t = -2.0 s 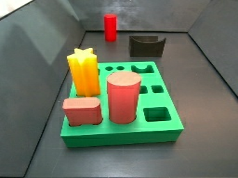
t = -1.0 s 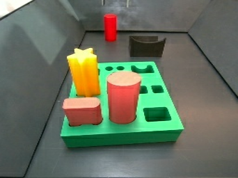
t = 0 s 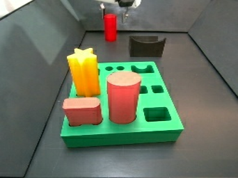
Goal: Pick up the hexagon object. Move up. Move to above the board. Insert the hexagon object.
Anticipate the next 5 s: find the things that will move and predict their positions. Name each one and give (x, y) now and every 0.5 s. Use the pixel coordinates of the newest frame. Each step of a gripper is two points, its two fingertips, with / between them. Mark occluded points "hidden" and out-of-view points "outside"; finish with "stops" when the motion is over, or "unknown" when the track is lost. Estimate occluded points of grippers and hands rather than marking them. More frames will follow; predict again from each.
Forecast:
red hexagonal peg: (110, 28) (110, 28) (109, 28) (111, 22) (113, 15) (116, 6) (120, 1) hidden hidden hidden (115, 0)
gripper: (123, 23)/(106, 19) (117, 23)/(109, 21) (116, 22)/(108, 20) (116, 21)/(109, 19) (116, 9)/(109, 8) outside outside outside outside outside outside

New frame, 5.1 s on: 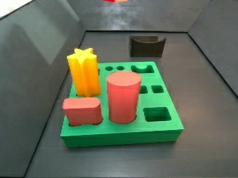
red hexagonal peg: (115, 0) (113, 1) (110, 3) (105, 10) (98, 19) (92, 33) (91, 42) (90, 50) (90, 54) (86, 54) (86, 54)
gripper: outside outside outside outside (110, 1)/outside (103, 22)/(87, 20) (101, 31)/(86, 30) (99, 40)/(84, 39) (99, 44)/(84, 43) (95, 43)/(80, 43) (95, 44)/(80, 44)

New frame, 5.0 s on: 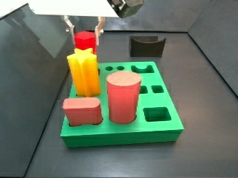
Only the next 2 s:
red hexagonal peg: (86, 54) (87, 54) (87, 55) (87, 55) (88, 66)
gripper: (95, 44)/(80, 44) (96, 44)/(81, 44) (96, 45)/(81, 46) (97, 46)/(82, 46) (97, 57)/(83, 57)

